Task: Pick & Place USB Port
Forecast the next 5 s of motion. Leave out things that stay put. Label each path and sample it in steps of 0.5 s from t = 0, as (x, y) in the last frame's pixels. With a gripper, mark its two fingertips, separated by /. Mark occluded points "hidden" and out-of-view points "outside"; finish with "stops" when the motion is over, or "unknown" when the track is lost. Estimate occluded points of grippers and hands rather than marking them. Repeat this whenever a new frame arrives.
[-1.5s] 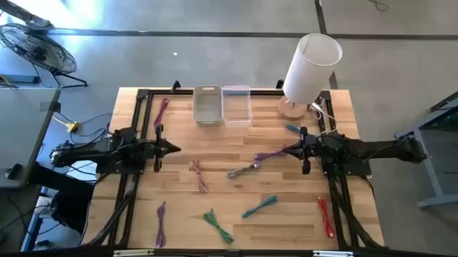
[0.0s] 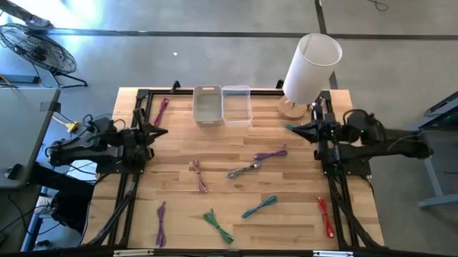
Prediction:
purple coiled USB cable: (271, 153) (271, 153) (271, 153) (271, 153) hidden (271, 153) (271, 153) (271, 153) (270, 153) (262, 146) (241, 135)
robot's left gripper: (168, 132)/(168, 132) (164, 132)/(164, 132) (162, 137)/(162, 137) (161, 144)/(161, 144) (162, 142)/(162, 142) (162, 141)/(162, 141) (162, 140)/(162, 140) (162, 139)/(162, 139) (162, 134)/(162, 135) (162, 139)/(162, 139) (160, 126)/(160, 126)
robot's right gripper: (289, 130)/(289, 130) (287, 127)/(287, 127) (275, 139)/(275, 136) (272, 151)/(272, 143) (272, 161)/(271, 153) (271, 159)/(270, 151) (274, 160)/(273, 153) (274, 158)/(274, 155) (274, 155)/(274, 155) (273, 149)/(273, 149) (243, 136)/(243, 135)

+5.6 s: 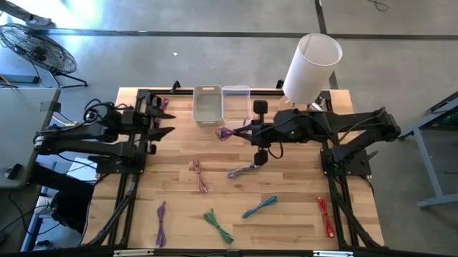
purple coiled USB cable: (228, 133) (220, 141) (218, 140) (215, 139) (214, 136) (214, 129) (211, 116) (200, 96) (197, 94) (203, 98) (205, 102)
robot's left gripper: (179, 118)/(177, 129) (199, 126)/(195, 137) (220, 134)/(215, 145) (222, 138)/(215, 149) (223, 137)/(217, 148) (222, 140)/(222, 141) (217, 113)/(217, 114) (196, 94)/(196, 95) (202, 98)/(203, 98) (209, 94)/(209, 94) (209, 98)/(211, 99)
robot's right gripper: (233, 133)/(233, 132) (223, 141)/(223, 140) (222, 143)/(222, 142) (220, 139)/(220, 138) (219, 138)/(219, 137) (219, 136)/(219, 132) (239, 111)/(242, 104) (247, 110)/(250, 103) (244, 118)/(247, 110) (243, 124)/(244, 118) (244, 130)/(245, 124)

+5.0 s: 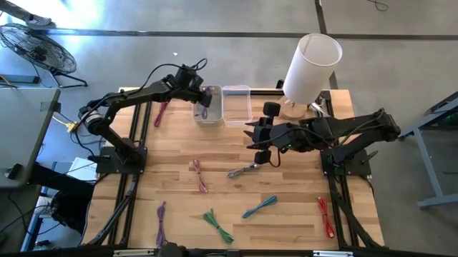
purple coiled USB cable: (205, 102) (214, 100) stops
gray coiled USB cable: (244, 169) (244, 169) (244, 169) (244, 169) (244, 169) (244, 169) (244, 169) (244, 169) (244, 169) (243, 163) (235, 160)
robot's left gripper: (209, 98)/(211, 99) (207, 94)/(211, 97) (200, 77)/(199, 85) (145, 90)/(143, 105) (147, 104)/(144, 118) (156, 113)/(153, 126) (159, 117)/(155, 129) (163, 114)/(160, 126) (164, 111)/(162, 122) (164, 111)/(162, 122) (164, 115)/(162, 126)
robot's right gripper: (244, 130)/(245, 124) (244, 135)/(245, 129) (252, 133)/(253, 127) (252, 139)/(252, 132) (254, 166)/(252, 160) (245, 173)/(243, 168) (246, 170)/(245, 162) (249, 172)/(247, 163) (250, 169)/(249, 161) (251, 165)/(251, 164) (242, 162)/(242, 161)

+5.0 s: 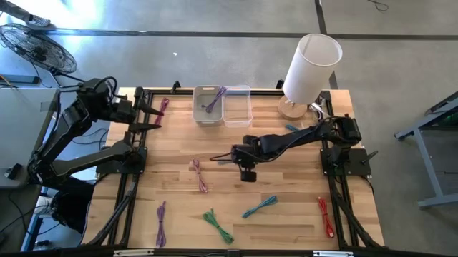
gray coiled USB cable: (235, 160) (231, 126) (233, 106) (233, 103) (231, 105) (232, 106) (234, 106) stops
robot's left gripper: (164, 115)/(162, 126) (164, 110)/(164, 120) (164, 110)/(164, 120) (163, 114)/(163, 124) (162, 116)/(162, 125) (162, 118)/(161, 128) (161, 119)/(161, 129) (161, 120)/(161, 129) (161, 120)/(160, 130) (160, 122)/(159, 132) (159, 124)/(158, 133)
robot's right gripper: (242, 162)/(242, 161) (235, 129)/(235, 128) (238, 109)/(239, 109) (233, 106)/(234, 106) (231, 105)/(232, 105) (234, 105)/(234, 105) (236, 106)/(237, 106) (239, 112)/(240, 112) (238, 110)/(239, 110) (237, 107)/(243, 106) (224, 116)/(230, 112)

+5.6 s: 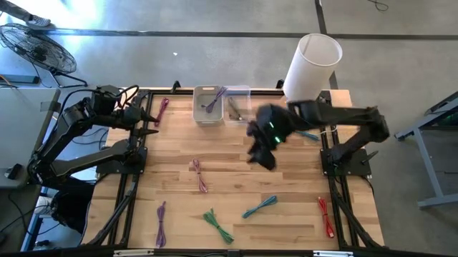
teal coiled USB cable: (260, 206) (260, 206) (260, 206) hidden hidden hidden hidden hidden hidden (238, 177) (230, 145)
robot's left gripper: (159, 122)/(159, 131) (160, 128)/(158, 137) (160, 127)/(158, 136) (160, 127)/(158, 137) (159, 128)/(157, 137) (158, 129)/(157, 138) (158, 129)/(156, 138) (158, 128)/(156, 138) (158, 127)/(156, 136) (157, 125)/(156, 134) (150, 113)/(153, 122)
robot's right gripper: (247, 162)/(248, 154) (266, 186)/(267, 176) (259, 214)/(257, 203) (263, 214)/(260, 204) (264, 209)/(261, 199) (262, 211)/(258, 202) (269, 207)/(264, 199) (266, 208)/(264, 202) (263, 198)/(263, 198) (248, 180)/(248, 179) (235, 152)/(236, 151)

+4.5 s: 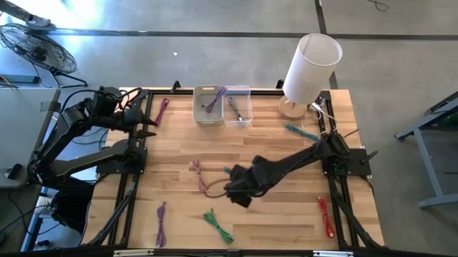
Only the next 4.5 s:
teal coiled USB cable: (238, 177) (230, 145) (230, 124) (232, 104) stops
robot's left gripper: (157, 125)/(156, 134) (150, 113)/(153, 122) (151, 111)/(152, 121) (152, 118)/(152, 127) (155, 123)/(153, 133) (155, 124)/(153, 133) (153, 126)/(150, 135) (147, 131)/(143, 139) (155, 140)/(149, 146) (171, 139)/(164, 145)
robot's right gripper: (248, 180)/(248, 179) (235, 152)/(236, 151) (223, 112)/(224, 112) (231, 106)/(231, 106) (236, 101)/(237, 101) (235, 104)/(237, 104) (222, 103)/(232, 103) (196, 128)/(202, 121) (206, 179)/(205, 165) (238, 187)/(239, 169)

